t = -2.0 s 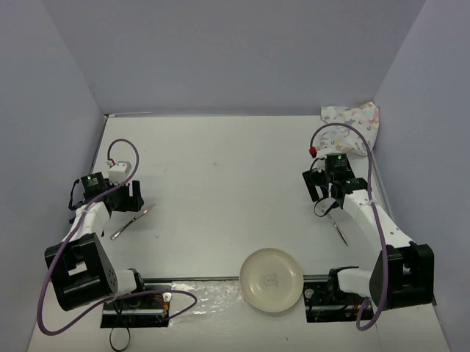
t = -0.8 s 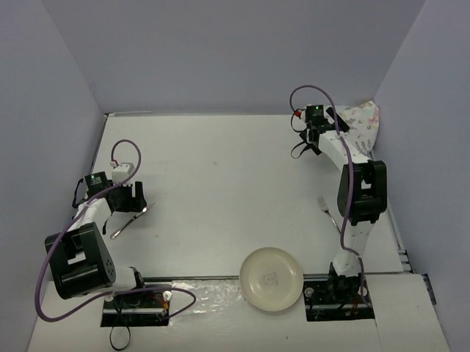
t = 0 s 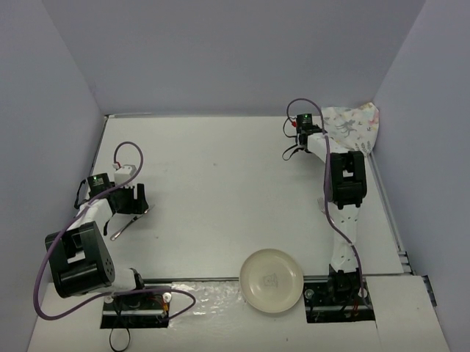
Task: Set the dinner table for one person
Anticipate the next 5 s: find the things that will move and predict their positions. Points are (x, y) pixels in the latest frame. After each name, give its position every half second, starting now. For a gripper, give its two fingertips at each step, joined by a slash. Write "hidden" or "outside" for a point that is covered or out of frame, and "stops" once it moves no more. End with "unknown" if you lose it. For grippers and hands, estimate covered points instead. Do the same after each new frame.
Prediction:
patterned cloth placemat: (350, 130) (352, 129) (316, 147) (277, 169) (264, 184) stops
robot's left gripper: (134, 206)/(148, 207) (134, 206)/(148, 207) (119, 167)/(135, 172) (118, 171)/(136, 178) (178, 178)/(192, 193) (223, 195)/(231, 214) (224, 198)/(233, 217) (240, 208)/(249, 227) (236, 202)/(246, 220) (205, 187)/(218, 203) (209, 185)/(221, 200)
robot's right gripper: (335, 146)/(335, 145) (341, 124)/(341, 124) (323, 78)/(323, 78) (301, 117)/(301, 117) (286, 139)/(286, 139) (290, 138)/(290, 138) (295, 142)/(295, 142) (297, 143)/(297, 143) (297, 147)/(297, 147) (306, 146)/(306, 146) (305, 152)/(305, 152)

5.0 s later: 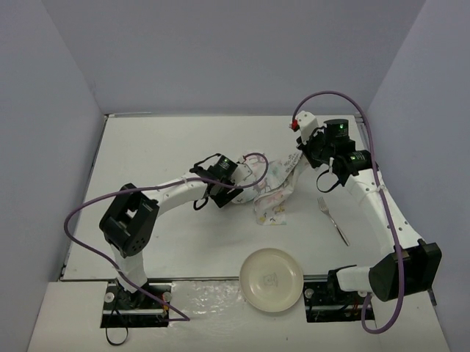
patterned cloth placemat: (267, 185) (268, 186) (266, 189) (257, 190) (251, 189) (243, 187) (235, 185) (227, 184) stops
robot's left gripper: (211, 186)/(222, 200) (225, 199)/(225, 199) (216, 174)/(216, 174) (207, 166)/(207, 166) (196, 165)/(196, 165) (189, 163)/(189, 163) (184, 159)/(184, 159) (178, 154)/(178, 154) (175, 155)/(175, 155) stops
robot's right gripper: (304, 153)/(304, 153) (305, 155)/(305, 155) (292, 164)/(311, 145) (257, 184)/(268, 165) (241, 184)/(255, 165) (239, 188)/(253, 167) (270, 185)/(285, 162) (270, 224)/(279, 200) (264, 222)/(272, 198) (266, 201)/(266, 201) (287, 178)/(287, 178)

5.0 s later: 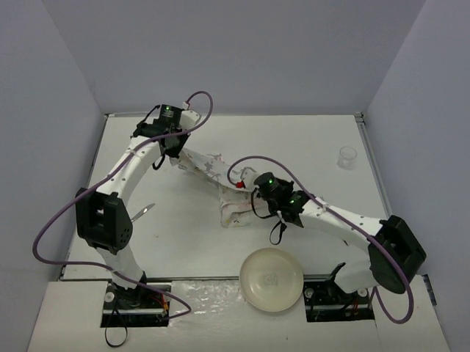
patterned cloth placemat: (225, 185) (220, 154) (224, 188) (230, 212) (239, 200) (238, 194) (238, 194) (238, 194) (238, 194) (244, 185) (245, 183)
robot's left gripper: (174, 154)/(174, 154) (145, 134)/(145, 134) (133, 182)/(133, 182) (143, 184)/(143, 184) (180, 158)/(180, 158) (166, 118)/(184, 132) (173, 139)/(173, 139) (196, 160)/(196, 160) (208, 165)/(208, 165) (194, 161)/(194, 161) (188, 159)/(188, 159)
robot's right gripper: (284, 182)/(284, 182) (312, 141)/(312, 141) (336, 150)/(336, 150) (327, 158)/(327, 158) (305, 157)/(305, 157) (295, 140)/(314, 124) (308, 145)/(308, 145) (290, 164)/(290, 164) (288, 170)/(288, 170) (297, 158)/(297, 158) (296, 156)/(296, 156)

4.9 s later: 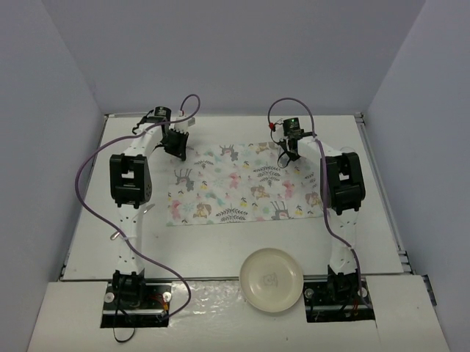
patterned cloth placemat: (245, 183) (245, 183) (245, 183) (245, 183) (243, 183) (238, 182) (228, 183) (223, 183) stops
beige round plate: (271, 280) (271, 280) (271, 280) (271, 280) (271, 280) (271, 280) (271, 280) (272, 277) (274, 270) (250, 216) (224, 183)
robot's left gripper: (188, 159)/(188, 159) (178, 149)/(188, 152) (175, 175)/(179, 177) (179, 200)/(179, 200) (178, 199)/(179, 199) (173, 197)/(173, 197) (152, 188)/(168, 194) (143, 173)/(161, 181) (144, 178)/(161, 185) stops
robot's right gripper: (297, 156)/(297, 156) (286, 151)/(305, 138) (319, 151)/(343, 139) (292, 196)/(311, 179) (281, 225)/(291, 209) (283, 237)/(288, 218) (280, 248)/(283, 228) (283, 258)/(284, 239) (286, 256)/(286, 256) (259, 187)/(259, 186) (235, 155)/(235, 155)

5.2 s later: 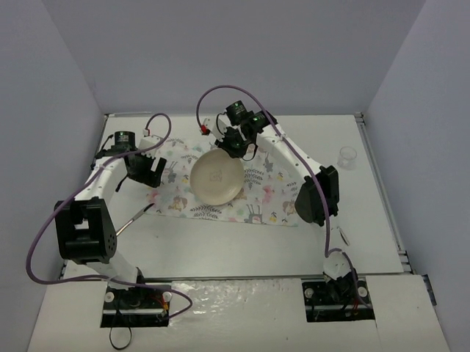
beige round plate: (217, 177) (216, 178) (222, 173) (222, 174) (222, 174) (223, 174) (226, 174) stops
robot's left gripper: (142, 179)/(159, 186) (144, 182)/(161, 188) (144, 182)/(161, 189) (144, 178)/(160, 184) (132, 183)/(151, 188) (130, 194)/(149, 199) (129, 190)/(148, 195) (122, 178)/(143, 182) (125, 191)/(145, 194) stops
robot's right gripper: (231, 157)/(231, 157) (230, 160)/(230, 160) (235, 158)/(241, 150) (264, 157)/(273, 146) (275, 194)/(278, 189) (275, 197)/(278, 193) (282, 195)/(291, 187) (308, 145)/(326, 135) (348, 155)/(371, 153) (346, 153)/(366, 151) (351, 160)/(353, 160)

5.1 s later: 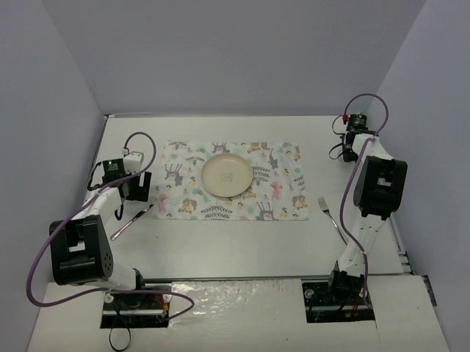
clear drinking glass: (346, 157) (335, 94) (292, 142) (277, 146) (279, 150) (288, 151) stops
silver table knife: (133, 221) (133, 221) (133, 221) (133, 221) (133, 221) (133, 221) (133, 221) (133, 221) (133, 221) (127, 199) (119, 173)
robot's left gripper: (126, 192)/(146, 195) (127, 192)/(147, 195) (128, 192)/(148, 195) (131, 193)/(150, 196) (133, 195)/(151, 198) (133, 195)/(152, 198) (133, 195)/(152, 198) (130, 193)/(147, 199) (124, 214)/(136, 223) (126, 221)/(126, 221) (129, 161)/(129, 161)
robot's right gripper: (351, 161)/(353, 161) (337, 91)/(339, 90) (293, 147)/(295, 146) (281, 148)/(282, 147) (287, 153)/(289, 152) (283, 154)/(300, 146) (293, 105)/(319, 95) (298, 182)/(320, 169) (309, 175)/(333, 165) (309, 180)/(332, 170) (309, 181)/(333, 171)

